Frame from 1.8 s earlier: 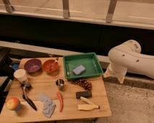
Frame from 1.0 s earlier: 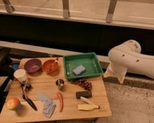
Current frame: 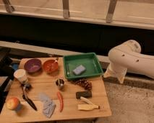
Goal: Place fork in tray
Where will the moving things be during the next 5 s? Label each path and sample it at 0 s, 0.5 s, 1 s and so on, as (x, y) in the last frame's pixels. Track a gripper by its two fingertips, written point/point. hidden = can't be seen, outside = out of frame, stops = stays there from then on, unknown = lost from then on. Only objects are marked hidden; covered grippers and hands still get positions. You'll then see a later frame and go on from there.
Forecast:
robot's right gripper: (107, 76)/(124, 81) (106, 74)/(123, 80) (93, 68)/(109, 71) (83, 65)/(99, 67) (81, 62)/(97, 64) (66, 56)/(81, 57) (63, 54)/(77, 56) (58, 54)/(72, 56) (54, 51)/(67, 52) (55, 52)/(67, 54) (55, 51)/(67, 54)

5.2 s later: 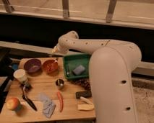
metal fork: (54, 64) (54, 64) (54, 64) (54, 64) (53, 64) (51, 63) (51, 62) (52, 59) (58, 56) (72, 56) (74, 57)
robot's right gripper: (54, 52)/(67, 54) (54, 53)/(66, 55) (53, 54)/(64, 57) (51, 54)/(62, 58) (50, 55)/(59, 58) (54, 57)/(56, 57) (55, 56)/(56, 56) (58, 51)/(59, 51) (66, 48)/(67, 49) (79, 50)/(80, 50) (81, 50)/(82, 51)

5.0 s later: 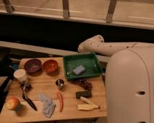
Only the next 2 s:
metal fork: (74, 57) (75, 59) (76, 62) (77, 63) (77, 65)
robot's right gripper: (81, 50)/(82, 51) (84, 55)/(85, 55) (81, 54)/(87, 59) (81, 55)/(89, 63) (81, 54)/(89, 62)

